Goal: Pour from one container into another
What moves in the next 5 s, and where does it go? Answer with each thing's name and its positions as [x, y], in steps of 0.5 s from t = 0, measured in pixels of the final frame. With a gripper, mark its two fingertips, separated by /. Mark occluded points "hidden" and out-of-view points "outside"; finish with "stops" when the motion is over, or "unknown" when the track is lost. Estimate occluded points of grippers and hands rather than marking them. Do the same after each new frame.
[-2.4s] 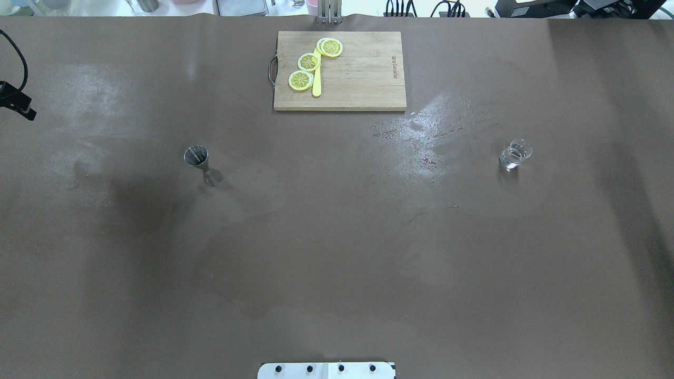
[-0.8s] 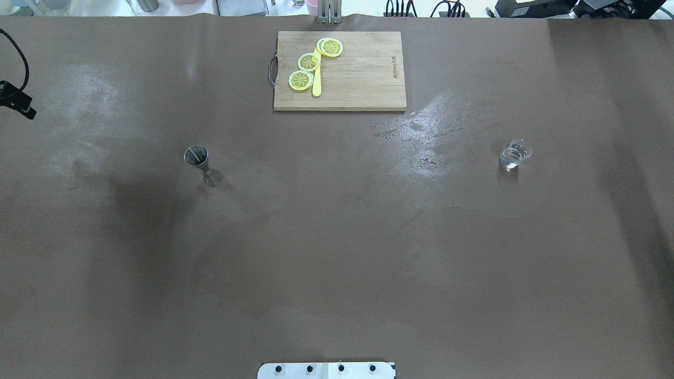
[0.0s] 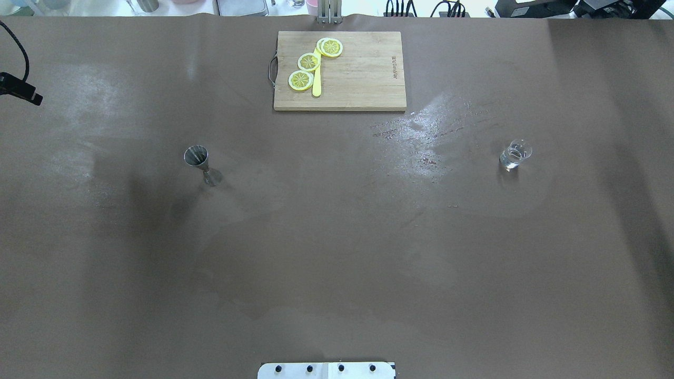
robot's left gripper: [3, 93]/[39, 102] [14, 82]/[45, 99] [45, 109]/[74, 136] [66, 104]/[104, 137] [58, 101]/[101, 135] [74, 121]/[118, 153] [69, 146]/[115, 174] [76, 162]/[123, 188] [82, 169]/[131, 190] [93, 178]/[143, 187] [115, 194]/[161, 200]
robot's right gripper: outside outside outside outside outside [632, 148]/[657, 135] [566, 166]/[582, 143] [571, 171]/[577, 137] [570, 176]/[570, 140] [559, 173]/[557, 137] [544, 170]/[541, 135]

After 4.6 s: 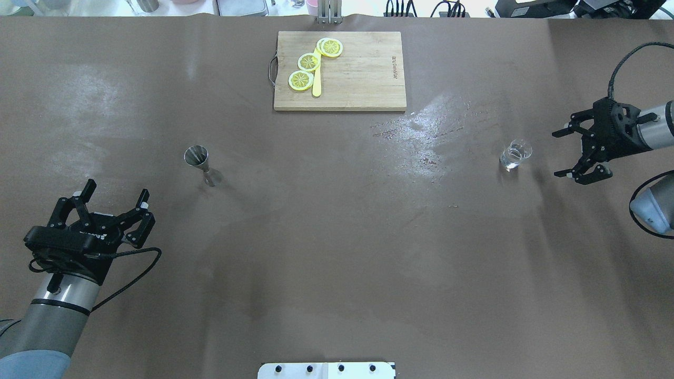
steel jigger: [202, 165] [202, 165] [202, 165] [202, 165] [202, 165] [202, 165] [202, 165] [202, 165] [204, 164] [211, 157] [226, 141]
robot's left gripper: [95, 180]/[145, 189] [119, 195]/[166, 201] [157, 200]/[200, 204] [175, 184]/[218, 186] [185, 171]/[227, 172] [187, 161]/[226, 162] [191, 159]/[227, 158] [191, 161]/[222, 159] [195, 159]/[219, 158] [209, 154]/[218, 154] [223, 136]/[233, 136]
robot's right gripper: [557, 173]/[555, 137] [543, 170]/[539, 135] [533, 175]/[528, 140] [527, 180]/[521, 146] [525, 180]/[519, 147] [522, 172]/[517, 139] [517, 172]/[511, 140] [516, 178]/[509, 148] stops

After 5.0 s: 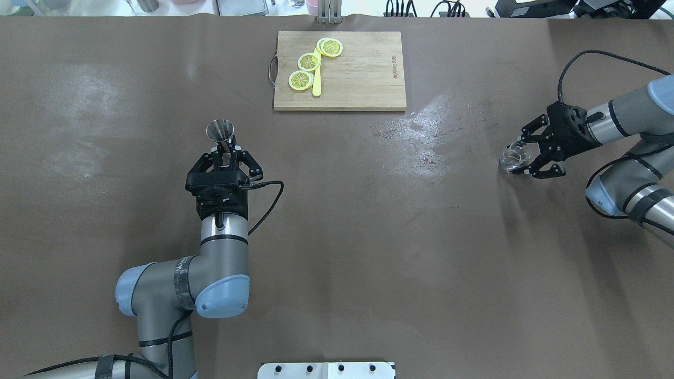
steel jigger: [225, 141] [248, 125] [263, 121] [292, 119] [328, 119] [350, 120] [359, 117] [362, 117] [365, 115] stops
small clear glass beaker: [515, 155] [516, 156] [523, 142] [525, 112] [514, 83] [516, 65] [505, 55] [480, 57] [455, 69] [442, 70] [435, 71]
robot's left gripper: [223, 137]/[232, 136] [247, 121]/[257, 121] [263, 120]/[273, 120] [291, 119]/[302, 121] [327, 121]/[337, 124] [346, 121]/[356, 124] [354, 118]/[364, 120] [356, 119]/[365, 122] [360, 117]/[369, 119] stops
robot's right gripper: [516, 173]/[511, 150] [515, 168]/[512, 151] [521, 156]/[518, 138] [521, 125]/[520, 106] [507, 97]/[506, 77] [508, 80]/[506, 58] [496, 70]/[496, 47] [470, 75]/[471, 52] [444, 90]/[447, 68] [434, 90]/[437, 68] [428, 90]/[432, 67]

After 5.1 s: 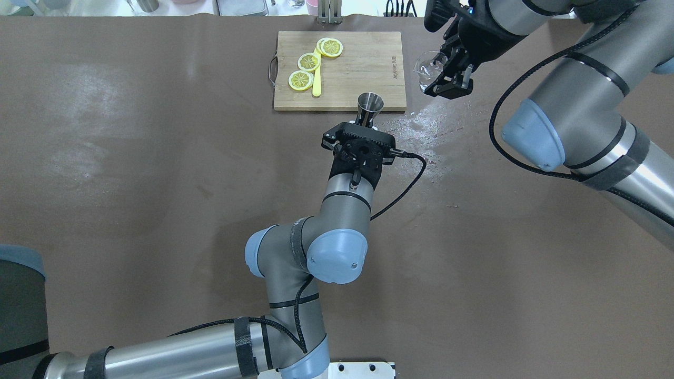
small clear glass beaker: [433, 73] [418, 77] [407, 77] [398, 75] [392, 75] [388, 75] [385, 76] [384, 77] [383, 79] stops
robot's right gripper: [426, 92]/[430, 69] [416, 98]/[419, 75] [410, 98]/[411, 74] [399, 95]/[399, 72] [397, 97]/[397, 74] [394, 95]/[394, 72] [392, 96]/[391, 73] [393, 98]/[392, 75] [393, 98]/[391, 75] [395, 95]/[391, 73] [394, 91]/[389, 69]

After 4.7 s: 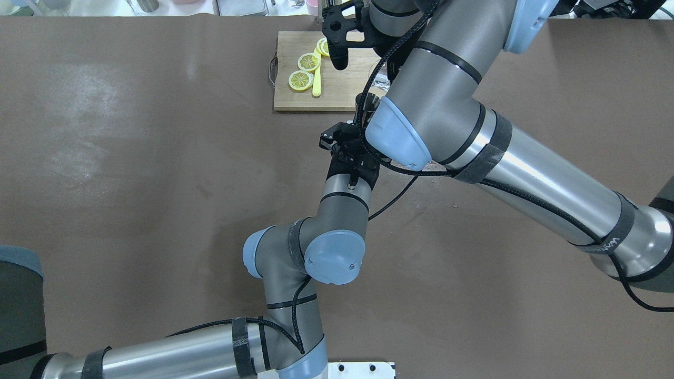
small clear glass beaker: [382, 82] [380, 82] hidden hidden hidden hidden hidden [378, 95] [392, 77] [430, 48] [460, 50]
robot's right gripper: [395, 93]/[390, 71] [396, 90]/[390, 68] [394, 89]/[387, 68] [386, 94]/[378, 72] [389, 100]/[381, 78] [390, 106]/[381, 85] [392, 108]/[384, 87] [391, 111]/[382, 90] [402, 95]/[394, 73] [436, 66]/[430, 43] [460, 68]/[455, 45]

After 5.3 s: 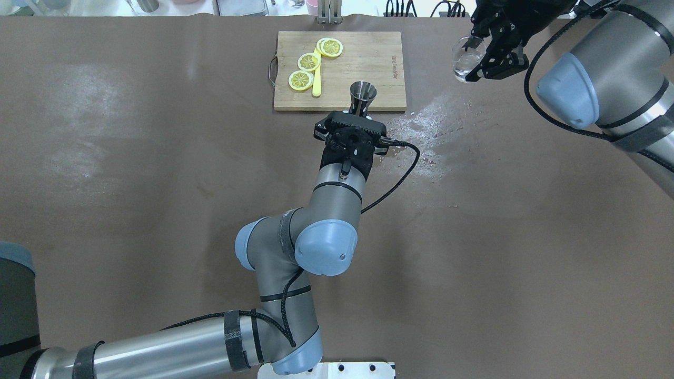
steel jigger: [359, 102] [356, 100] [329, 93] [254, 85] [167, 99] [89, 129] [47, 147] [36, 157] [33, 167] [49, 171] [62, 174]
small clear glass beaker: [471, 59] [495, 88] [524, 109] [536, 124] [542, 135] [533, 144] [518, 151] [505, 158] [495, 163] [494, 166] [493, 169]
robot's left gripper: [355, 105]/[365, 108] [352, 103]/[362, 106] [324, 97]/[334, 99] [258, 83]/[268, 85] [172, 102]/[181, 104] [98, 130]/[107, 132] [36, 140]/[46, 141] [25, 156]/[35, 155] [37, 161]/[46, 159] [56, 166]/[65, 164] [65, 168]/[73, 166]
robot's right gripper: [466, 79]/[461, 56] [490, 106]/[484, 84] [521, 127]/[515, 105] [533, 138]/[526, 118] [541, 150]/[533, 131] [532, 160]/[524, 141] [513, 163]/[505, 145] [499, 172]/[491, 154] [495, 177]/[487, 159] stops

